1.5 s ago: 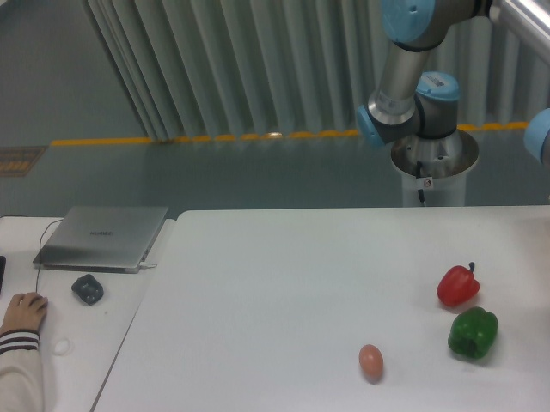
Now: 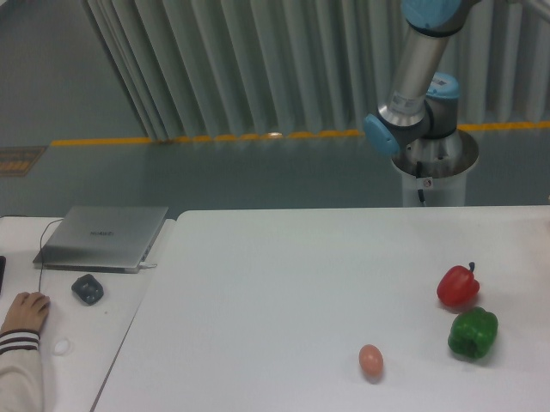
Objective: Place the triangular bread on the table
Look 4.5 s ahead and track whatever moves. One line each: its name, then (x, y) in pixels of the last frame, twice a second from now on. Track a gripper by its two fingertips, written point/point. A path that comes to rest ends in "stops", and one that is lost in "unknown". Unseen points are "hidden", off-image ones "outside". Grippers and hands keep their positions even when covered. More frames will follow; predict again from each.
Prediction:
gripper: outside outside outside outside outside outside outside outside/(522, 265) outside outside

